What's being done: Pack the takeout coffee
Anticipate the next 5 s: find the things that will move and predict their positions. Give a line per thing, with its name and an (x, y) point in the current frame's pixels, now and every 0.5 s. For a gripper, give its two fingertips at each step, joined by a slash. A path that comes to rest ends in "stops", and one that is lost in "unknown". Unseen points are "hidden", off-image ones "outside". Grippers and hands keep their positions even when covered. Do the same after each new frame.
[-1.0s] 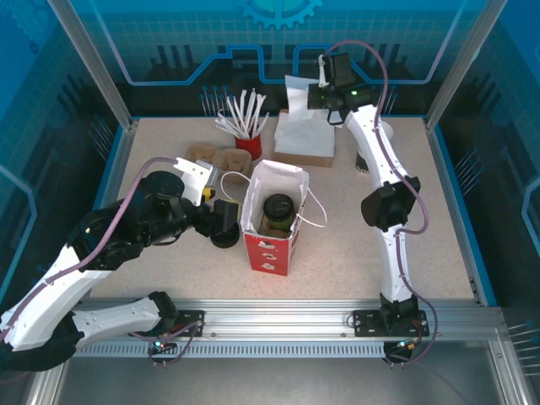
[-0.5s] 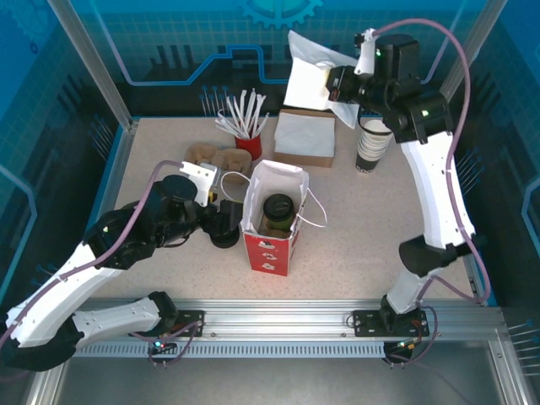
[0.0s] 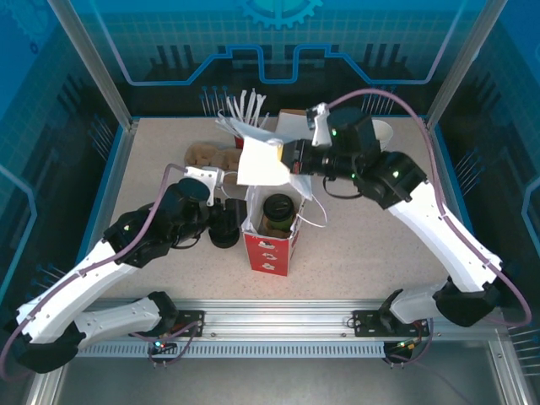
white paper napkin: (269, 159) (266, 176) (266, 191) (277, 196) (280, 200) (281, 203) stops
robot's left gripper: (221, 201)/(243, 204) (222, 207)/(245, 209) (222, 207)/(244, 209) (222, 208)/(244, 211) (220, 210)/(242, 212) (218, 210)/(240, 212) (217, 210)/(239, 212) (215, 208)/(238, 210) (166, 184)/(201, 179) (149, 204)/(180, 195) (154, 203)/(183, 196)
robot's right gripper: (281, 153)/(282, 153) (265, 175)/(265, 176) (273, 191)/(273, 191) (283, 204)/(283, 204) (279, 212)/(280, 212) (278, 215)/(278, 215) (270, 204)/(281, 201) (269, 190)/(281, 186) (331, 173)/(354, 169) (356, 193)/(388, 194) (352, 194)/(381, 192)

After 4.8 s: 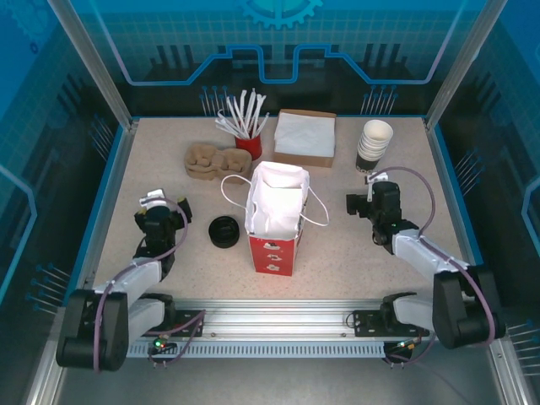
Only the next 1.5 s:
robot's left gripper: (149, 209)/(178, 201) (160, 197)/(189, 192) (170, 192)/(198, 189) (171, 190)/(199, 187)
robot's right gripper: (354, 196)/(384, 194) (346, 194)/(374, 189) stops

